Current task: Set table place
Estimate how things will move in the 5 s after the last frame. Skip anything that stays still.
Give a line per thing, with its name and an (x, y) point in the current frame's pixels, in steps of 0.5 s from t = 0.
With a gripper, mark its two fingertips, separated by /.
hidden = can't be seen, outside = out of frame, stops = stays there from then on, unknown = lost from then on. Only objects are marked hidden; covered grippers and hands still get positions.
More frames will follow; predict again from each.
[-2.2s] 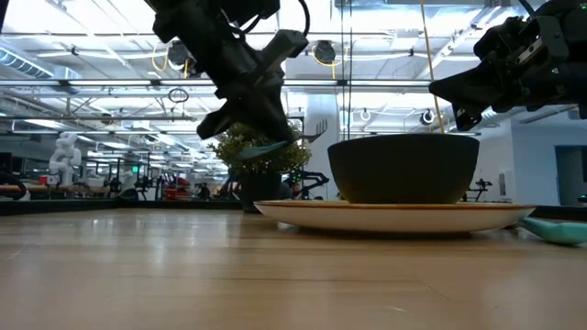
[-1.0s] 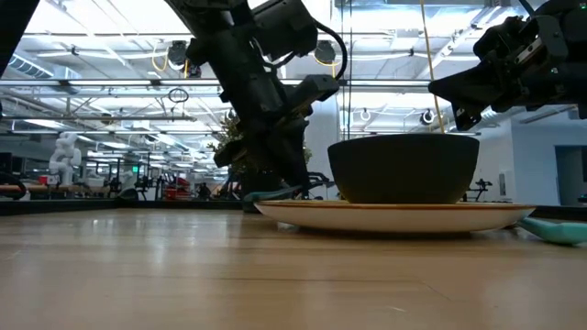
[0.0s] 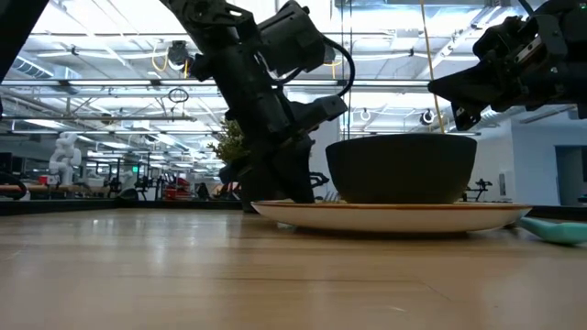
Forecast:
robot's left gripper: (304, 211)/(304, 210) (307, 210)/(311, 208) (294, 185)/(313, 173) (261, 92)/(262, 92) (223, 46)/(223, 46) (193, 59)/(193, 59) (178, 83)/(178, 83) (177, 101)/(177, 101) stops
robot's right gripper: (435, 109)/(435, 109) (435, 109)/(435, 109) (435, 111)/(435, 111) (435, 109)/(435, 109) (434, 102)/(434, 102) (434, 101)/(434, 101) (434, 101)/(434, 101) (434, 111)/(434, 111) (438, 117)/(438, 117) (457, 69)/(457, 69) (483, 39)/(483, 39)

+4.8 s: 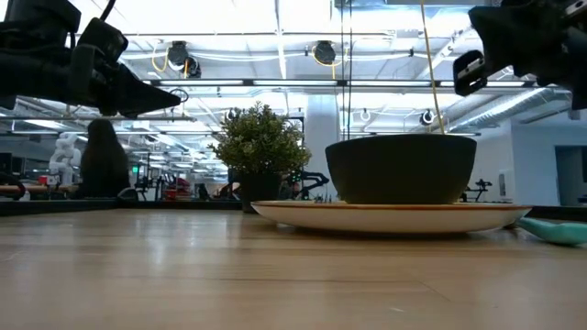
robot's right gripper: (474, 42)/(474, 42) (491, 9)/(491, 9) outside outside outside outside (526, 100)/(526, 100) (536, 93)/(536, 93) (569, 156)/(569, 156) (522, 162)/(522, 162) (478, 156)/(478, 156)

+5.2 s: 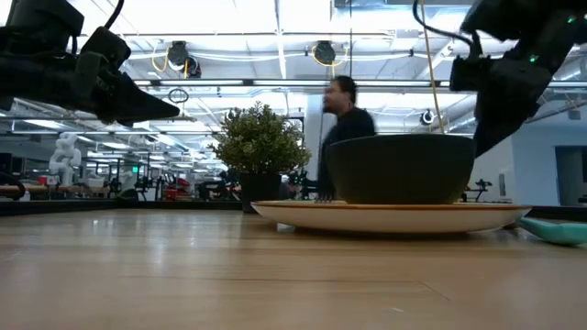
fork with teal handle: (305, 204) (305, 204) (305, 204) (305, 204) (305, 204) (305, 204) (305, 204) (304, 204) (299, 203) (287, 203) (275, 203)
cream plate with orange rim: (392, 217) (392, 217) (392, 217) (392, 217) (392, 217) (392, 217) (392, 217) (390, 217) (382, 215) (363, 215) (345, 215)
black bowl: (401, 171) (401, 171) (401, 171) (401, 171) (401, 171) (401, 171) (401, 171) (400, 171) (391, 170) (376, 170) (361, 170)
robot's right gripper: (470, 162)/(470, 162) (454, 169)/(454, 169) (435, 152)/(435, 153) (444, 176)/(447, 180) (442, 179)/(448, 189) (443, 190)/(456, 207) (448, 205)/(460, 219) (447, 214)/(457, 227) (435, 211)/(436, 214) (428, 213)/(429, 214) (399, 212)/(399, 213)

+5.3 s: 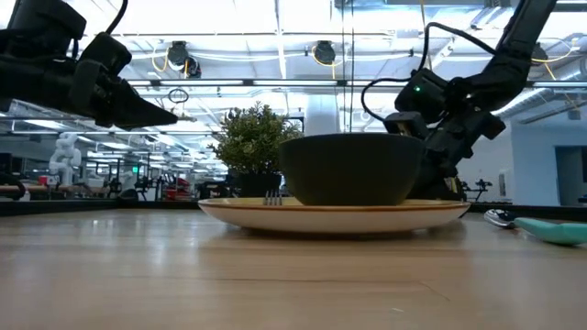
robot's right gripper: (386, 212)/(387, 213) (378, 206)/(379, 207) (383, 210)/(384, 211) (381, 210)/(383, 213) (384, 215)/(386, 219) (388, 218)/(392, 224) (390, 212)/(399, 226) (396, 177)/(404, 191) (409, 120)/(409, 121) (425, 83)/(425, 83) (441, 96)/(441, 96)

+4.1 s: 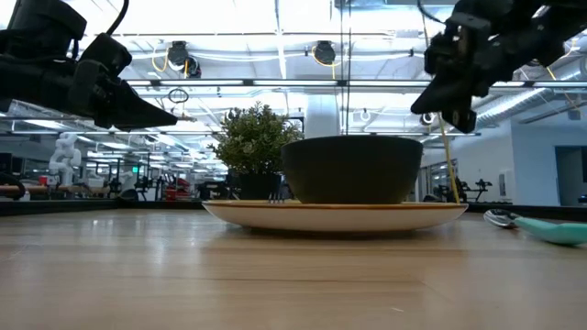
robot's left gripper: (177, 120)/(177, 119) (176, 122)/(176, 122) (177, 120)/(176, 120) (175, 127)/(174, 127) (183, 86)/(183, 86) (183, 76)/(183, 76) (183, 51)/(183, 50) (183, 53)/(183, 52) (185, 67)/(185, 66) stops
robot's right gripper: (413, 115)/(413, 116) (429, 83)/(429, 83) (441, 99)/(441, 99) (440, 103)/(440, 103) (444, 102)/(444, 102) (445, 112)/(445, 112) (445, 90)/(445, 90) (460, 28)/(460, 28) (443, 8)/(443, 8) (465, 74)/(465, 74) (494, 142)/(494, 142)

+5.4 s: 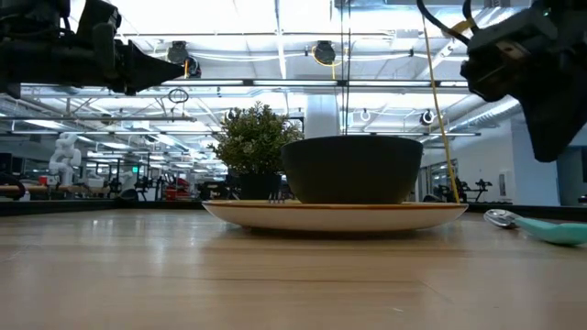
robot's left gripper: (185, 70)/(185, 69) (185, 75)/(185, 75) (184, 94)/(184, 94) (185, 86)/(185, 86) (184, 94)/(184, 94) (184, 95)/(184, 95) (184, 93)/(184, 94) (184, 84)/(184, 84) stops
robot's right gripper: (539, 169)/(539, 169) (572, 196)/(573, 196) (553, 201)/(564, 205) outside outside (493, 109)/(493, 109) (502, 93)/(502, 93) (555, 141)/(555, 141) (510, 146)/(506, 145) (531, 139)/(490, 134) (541, 183)/(497, 175)

